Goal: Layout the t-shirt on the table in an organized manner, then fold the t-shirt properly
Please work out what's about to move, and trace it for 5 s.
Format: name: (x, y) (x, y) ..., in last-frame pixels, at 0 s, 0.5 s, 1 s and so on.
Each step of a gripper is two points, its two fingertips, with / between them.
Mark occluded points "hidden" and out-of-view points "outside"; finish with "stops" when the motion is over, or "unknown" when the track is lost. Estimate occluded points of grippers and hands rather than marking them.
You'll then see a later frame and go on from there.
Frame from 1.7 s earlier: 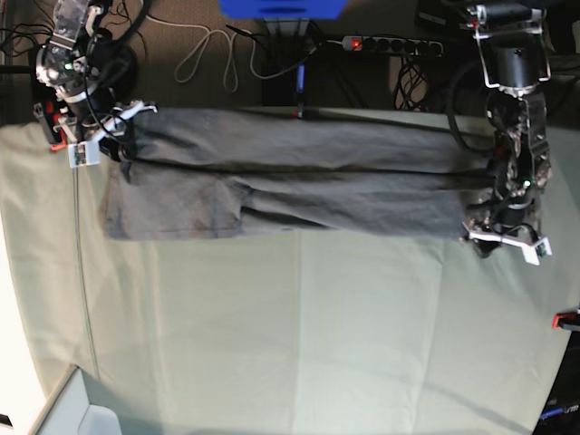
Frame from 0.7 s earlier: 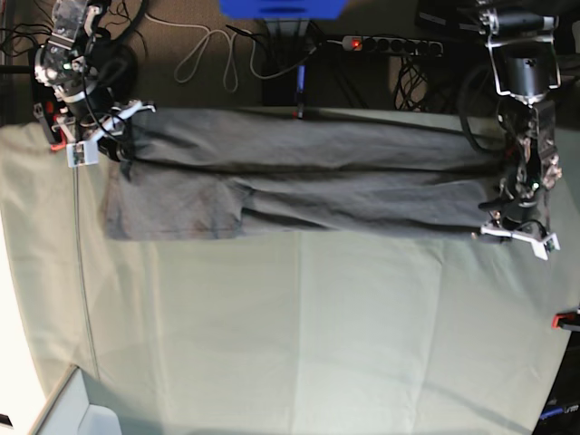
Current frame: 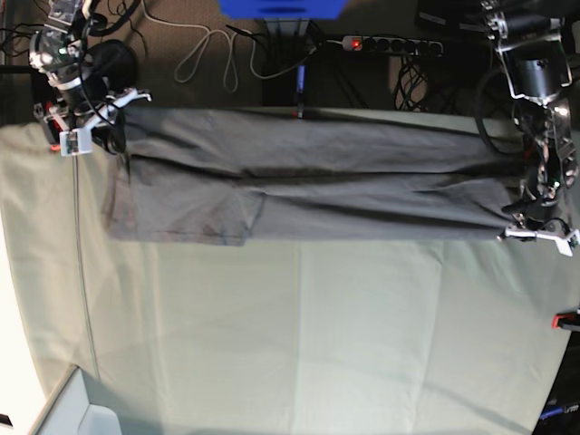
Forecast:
grey t-shirt: (309, 178) (310, 178) (310, 178) (311, 179) (311, 179) (311, 179) (311, 179) (310, 179) (295, 178) (275, 177) (259, 177)
robot's left gripper: (529, 234)/(528, 234) (544, 212)/(512, 237) (552, 186)/(520, 212) (559, 178)/(530, 208) (559, 179)/(530, 209) (560, 179)/(531, 209) (535, 170)/(505, 197) (524, 180)/(508, 194) (514, 215)/(512, 217) (343, 202)/(339, 202) (284, 182)/(280, 181)
robot's right gripper: (124, 148)/(120, 149) (131, 162)/(113, 164) (144, 166)/(117, 170) (148, 172)/(134, 174) (138, 155)/(137, 155) (132, 143)/(130, 143) (123, 157)/(121, 157) (127, 167)/(125, 168) (127, 167)/(125, 168) (125, 168)/(123, 168) (120, 167)/(118, 167)

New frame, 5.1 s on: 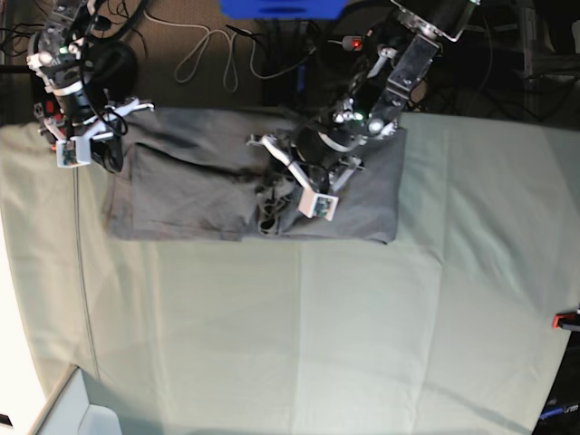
grey t-shirt: (256, 177) (256, 177) (256, 177) (256, 177) (256, 177) (257, 176) (270, 178) (311, 185) (330, 184) stops
robot's left gripper: (284, 184)/(271, 181) (293, 190)/(258, 181) (282, 182)/(247, 176) (325, 217)/(289, 210) (443, 213)/(413, 223) (519, 212)/(494, 230) (552, 191)/(530, 212) (571, 178)/(551, 200) (577, 158)/(558, 180) (576, 160)/(557, 182) (566, 177)/(546, 199)
robot's right gripper: (120, 167)/(118, 167) (119, 173)/(117, 173) (93, 173)/(65, 173) (141, 182)/(110, 182) (144, 180)/(123, 179) (139, 179)/(135, 179) (164, 201)/(159, 201) (298, 195)/(293, 198) (379, 166)/(376, 170) (393, 170)/(375, 198) (305, 193)/(276, 222)

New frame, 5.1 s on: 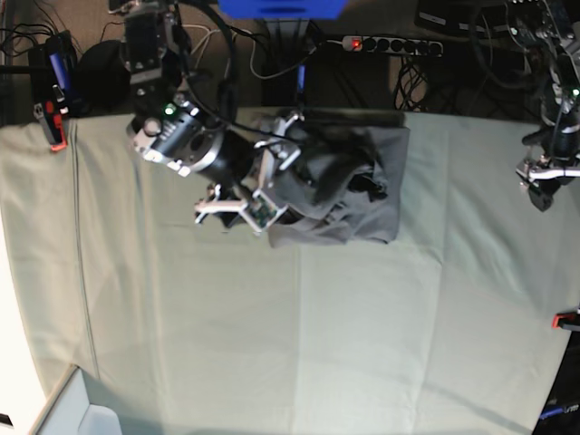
robot's left gripper: (563, 180)/(543, 202) (565, 178)/(545, 200) (565, 179)/(546, 201) (564, 178)/(544, 200) (526, 182)/(503, 201) (461, 168)/(432, 180) (409, 184)/(375, 189) (394, 189)/(357, 188) (445, 214)/(411, 219) (435, 210)/(398, 213) (422, 209)/(387, 213)
robot's right gripper: (310, 187)/(281, 215) (314, 177)/(303, 189) (367, 127)/(353, 148) (336, 161)/(315, 189) (360, 123)/(356, 128) (342, 141)/(338, 147) (323, 159)/(319, 164) (315, 162)/(311, 168) (307, 158)/(304, 163) (300, 166)/(296, 171) (292, 172)/(288, 176)

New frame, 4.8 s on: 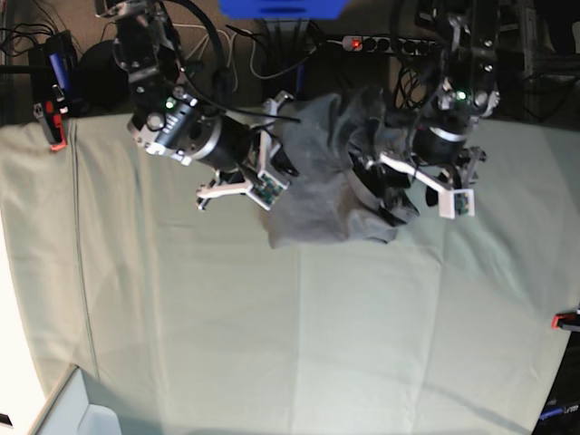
grey t-shirt: (334, 173) (338, 178) (342, 184) (343, 185) (339, 185) (338, 185) (339, 184) (345, 185) (346, 184) (339, 182) (332, 181)
robot's left gripper: (427, 201)/(391, 204) (403, 209)/(373, 213) (394, 233)/(391, 233) (397, 240)/(394, 241) (424, 229)/(375, 236) (413, 162)/(366, 167) (393, 158)/(391, 158) (431, 170)/(430, 171) (442, 159)/(412, 168) (449, 164)/(413, 176) (447, 178)/(411, 191)
robot's right gripper: (292, 173)/(288, 177) (290, 171)/(287, 176) (291, 174)/(287, 179) (291, 179)/(287, 184) (291, 178)/(287, 183) (291, 178)/(287, 183) (291, 176)/(287, 180) (291, 176)/(287, 180) (319, 188)/(315, 192) (276, 200)/(272, 203) (261, 206)/(257, 210)

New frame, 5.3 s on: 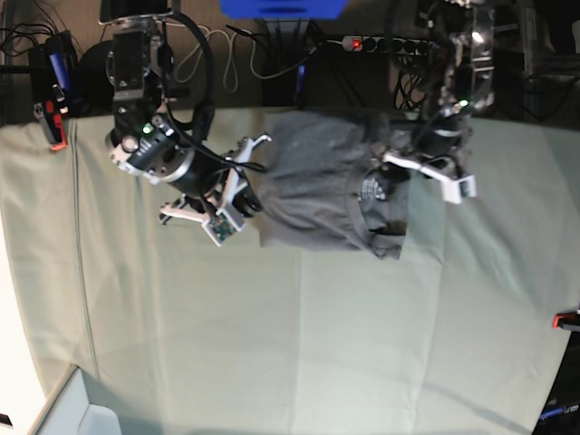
grey t-shirt: (333, 181) (333, 182) (329, 181) (321, 184) (294, 198) (268, 207) (251, 213) stops
robot's left gripper: (423, 176)/(388, 188) (408, 180)/(375, 189) (384, 181)/(364, 183) (374, 187)/(368, 187) (325, 238)/(321, 233) (261, 256)/(259, 249) (251, 255)/(248, 246) (229, 311)/(216, 270) (446, 272)/(408, 252) (506, 170)/(466, 162) (466, 103)/(450, 100)
robot's right gripper: (258, 207)/(253, 210) (257, 199)/(253, 203) (258, 201)/(253, 205) (215, 231)/(210, 234) (175, 254)/(170, 256) (173, 253)/(168, 255) (154, 253)/(149, 255) (156, 249)/(151, 251) (185, 230)/(180, 232) (207, 191)/(203, 193) (159, 170)/(154, 172)

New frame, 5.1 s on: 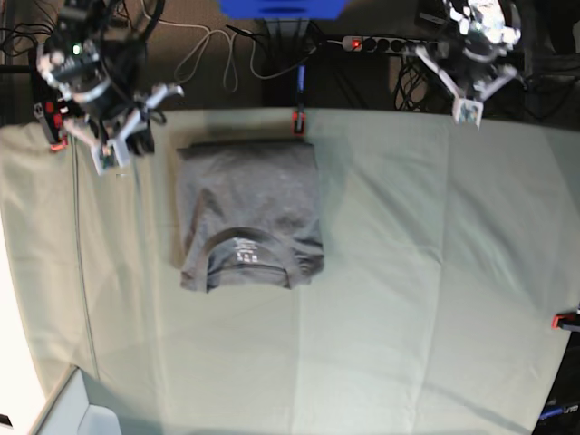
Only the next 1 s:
robot's left gripper: (454, 88)/(449, 87) (398, 51)/(398, 51) (424, 39)/(424, 39)
robot's right gripper: (152, 149)/(147, 151) (178, 59)/(176, 59) (203, 24)/(202, 24)

